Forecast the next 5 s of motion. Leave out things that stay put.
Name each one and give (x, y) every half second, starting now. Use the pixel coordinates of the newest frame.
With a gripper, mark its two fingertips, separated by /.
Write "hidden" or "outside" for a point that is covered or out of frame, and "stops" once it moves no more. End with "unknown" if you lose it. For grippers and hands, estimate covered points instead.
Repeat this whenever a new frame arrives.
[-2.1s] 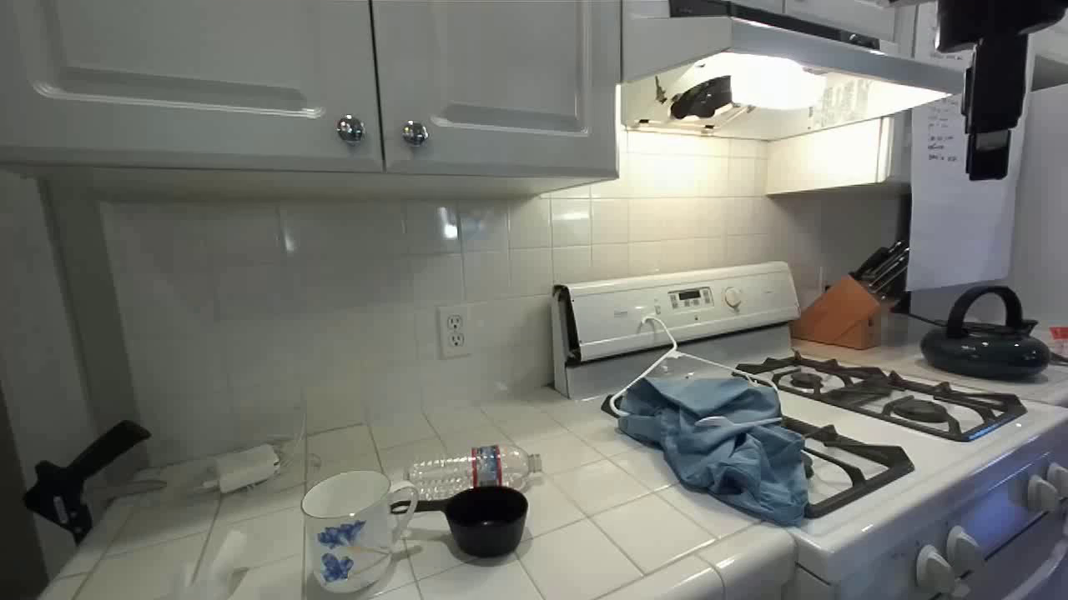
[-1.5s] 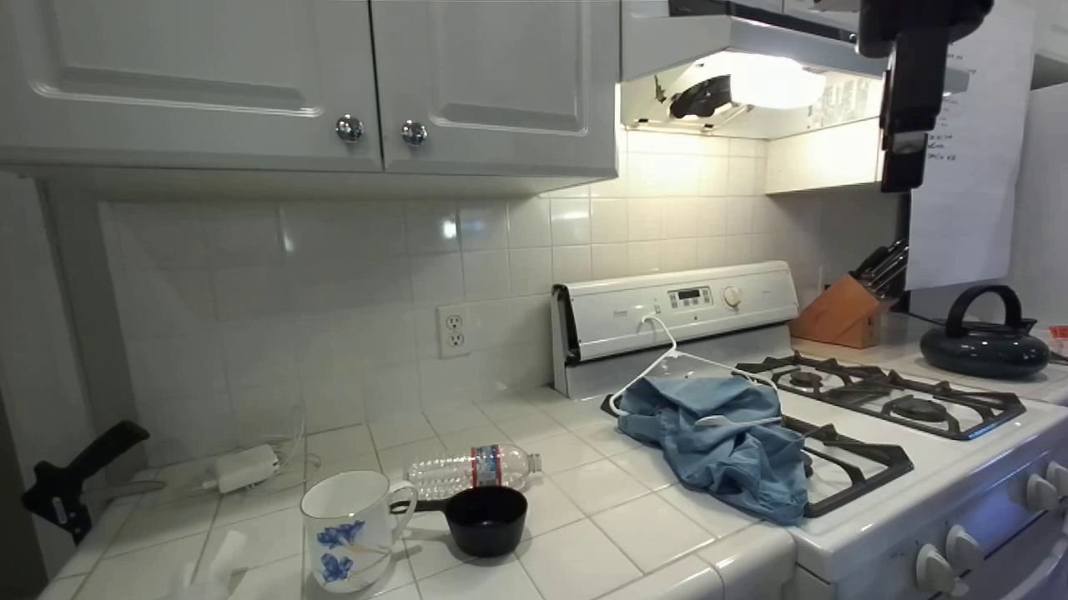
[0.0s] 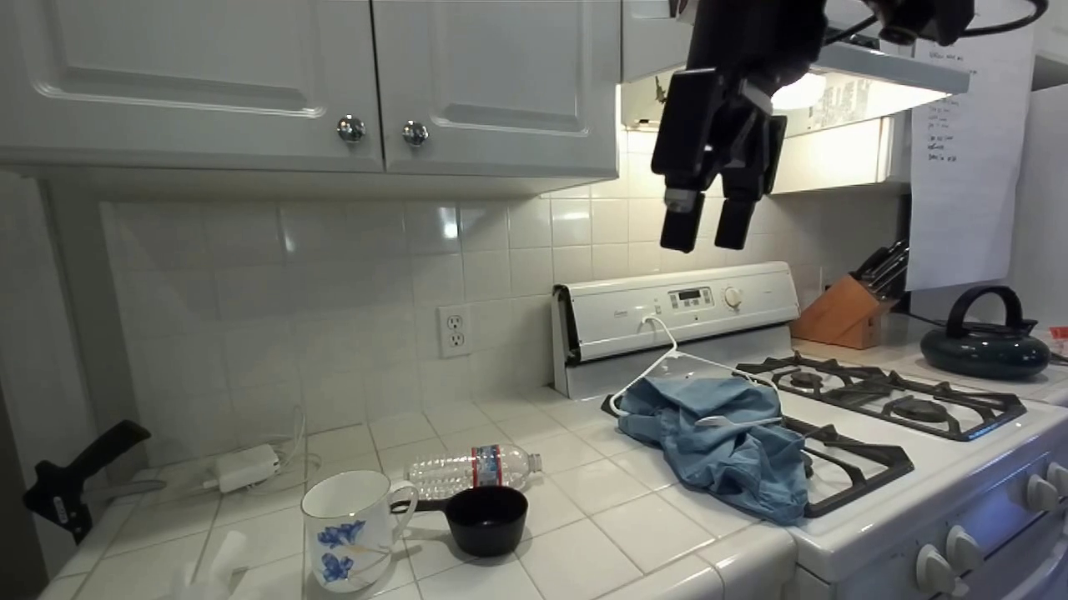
gripper: (725, 248)/(675, 251) (580, 358)/(518, 366) (410, 418)/(332, 437) (401, 418)/(323, 437) (382, 475)/(304, 505) (301, 517)/(224, 560) (221, 559)/outside (207, 595)/outside (195, 577)/outside (218, 577)/outside (224, 566)/outside

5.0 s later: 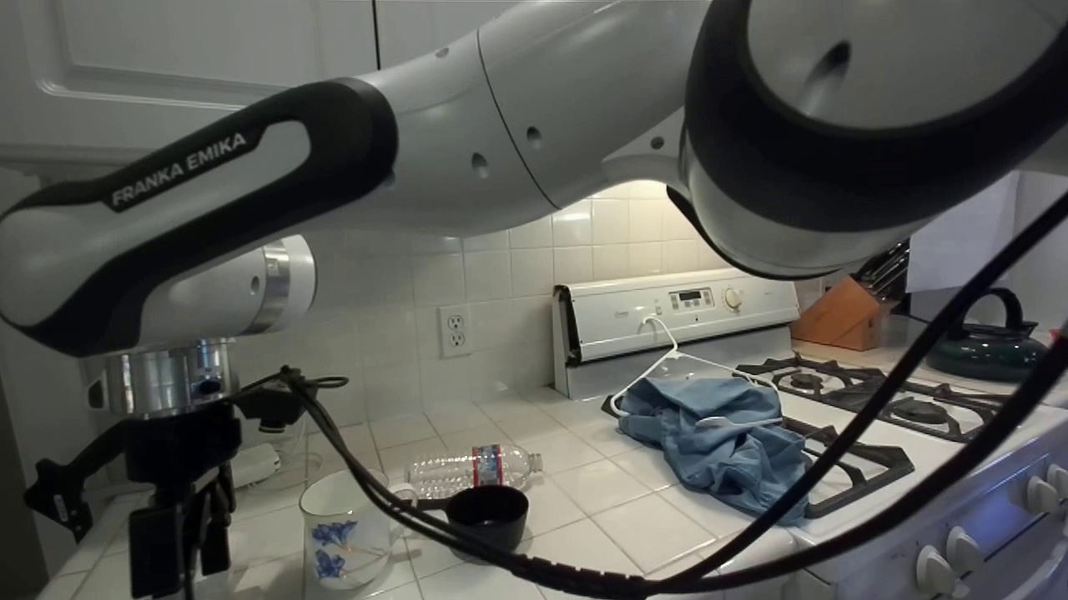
white paper towel: (197, 593) (197, 593) (197, 593) (197, 593) (197, 593) (197, 593) (197, 593) (197, 593) (197, 595) (191, 597) (163, 562)
gripper: (224, 566)/outside (221, 573)/outside (218, 595)/outside (207, 590)/outside (198, 560)/outside (188, 553)/outside (191, 561)/outside (211, 578)/outside outside outside outside

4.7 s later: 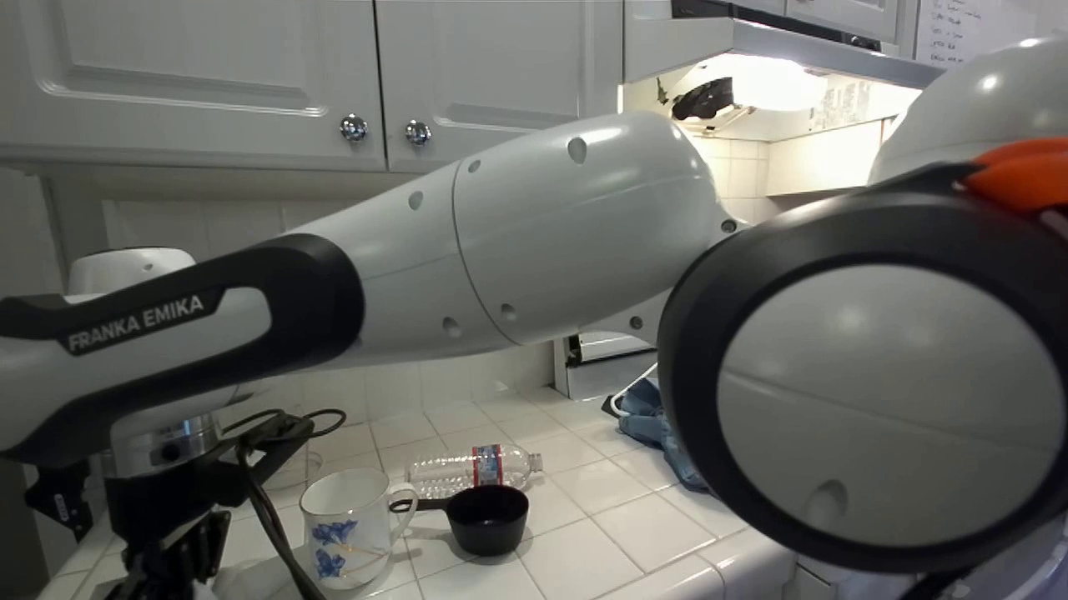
white paper towel: (187, 597) (142, 531) (187, 458) (219, 407) (213, 383) (197, 374) (113, 378) (44, 336) (139, 282) (204, 222) (216, 207)
gripper: outside (143, 559)/(141, 561) (177, 464)/(175, 465) (249, 411)/(246, 412) (216, 392)/(213, 393) (210, 388)/(208, 388) (90, 422)/(86, 423) outside (148, 320)/(142, 321) (179, 273)/(171, 274) (200, 244)/(191, 247)

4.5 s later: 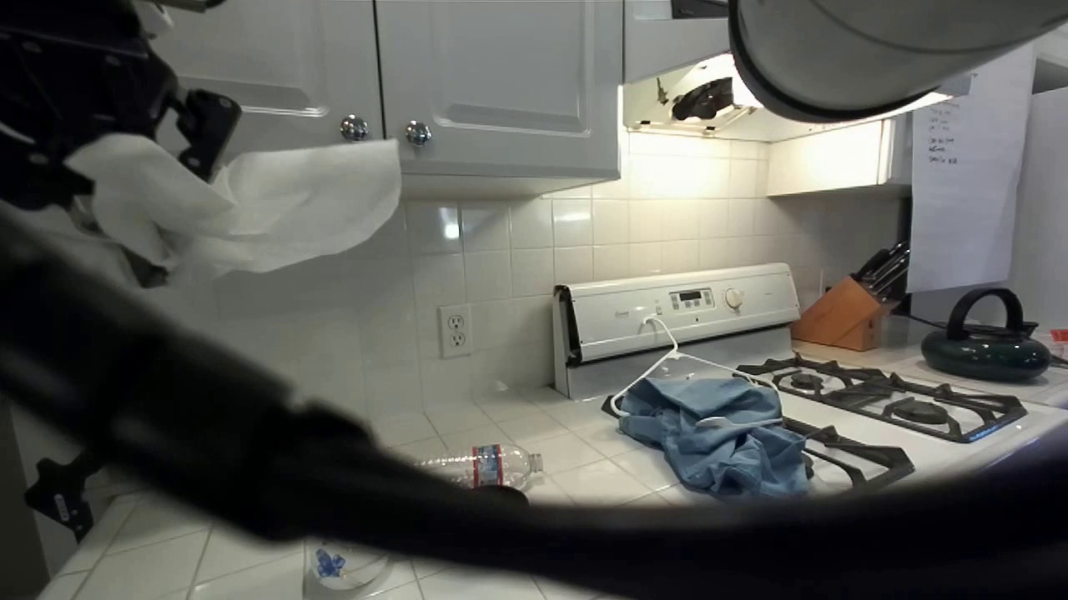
white paper towel: (204, 223) (215, 208) (226, 193) (293, 178) (428, 128) (562, 73) (747, 59) (847, 121) (844, 185) (807, 237) (771, 289)
gripper: (181, 275)/(173, 277) (196, 247)/(187, 250) (231, 217)/(224, 220) (309, 249)/(304, 252) (447, 173)/(442, 177) (569, 116)/(565, 122) (777, 69)/(771, 76) (822, 190)/(816, 195) (809, 234)/(805, 237) (788, 239)/(784, 242) (727, 303)/(724, 305)

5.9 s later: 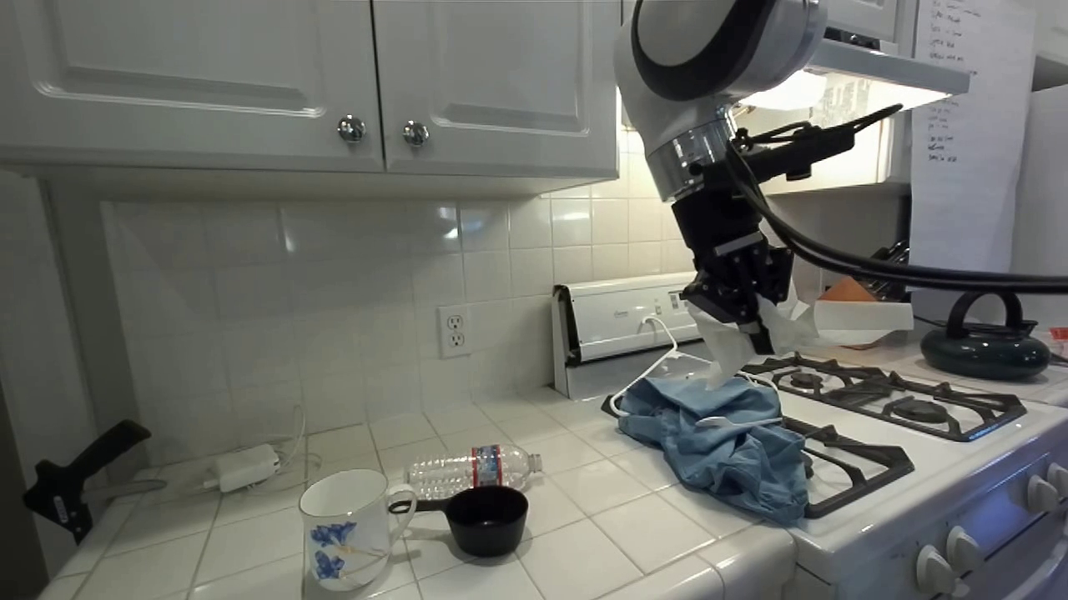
white paper towel: (791, 330) (730, 372) (703, 400) (685, 410) (652, 435) (616, 464) (607, 472) stops
gripper: (770, 349)/(768, 350) (713, 380)/(712, 382) (687, 415)/(685, 416) (680, 415)/(678, 416) (622, 455)/(620, 456) (593, 481)/(591, 482) (587, 478)/(586, 479) (610, 467)/(596, 482) (616, 446)/(597, 464) (614, 444)/(598, 460) (603, 458)/(603, 458)

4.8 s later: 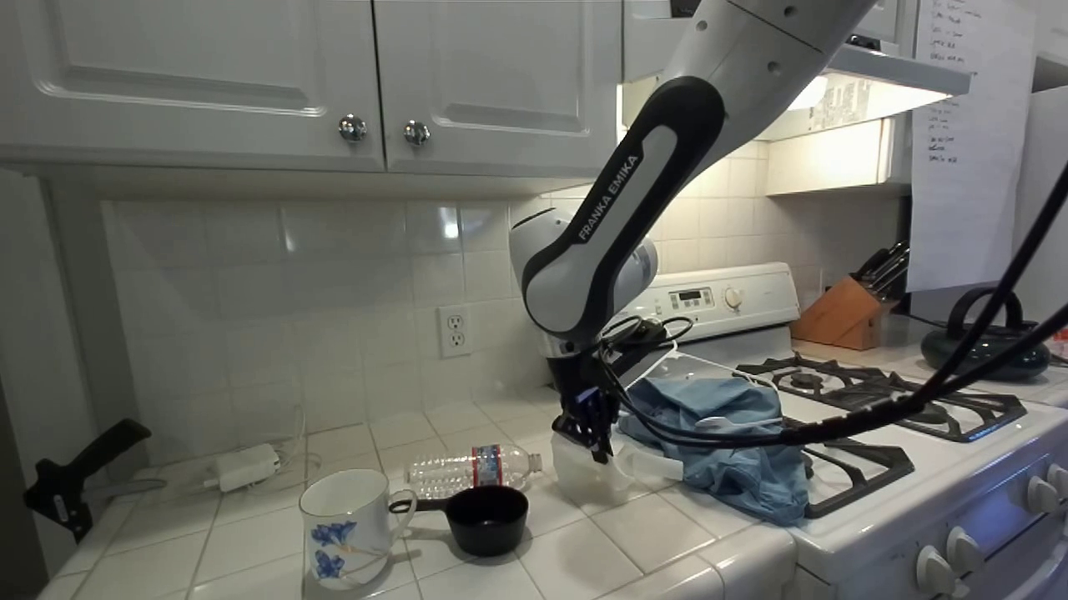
white paper towel: (612, 473) (612, 475) (611, 482) (601, 522) (655, 531) (672, 522) (666, 501) (656, 480) (639, 464) (623, 456) (617, 455)
gripper: (606, 454)/(602, 458) (606, 472)/(606, 473) (604, 489)/(604, 490) (586, 538)/(585, 538) (650, 540)/(650, 541) (666, 528)/(666, 528) (660, 497)/(659, 497) (653, 479)/(652, 480) (629, 461)/(629, 461) (614, 452)/(614, 452) (603, 452)/(603, 452)

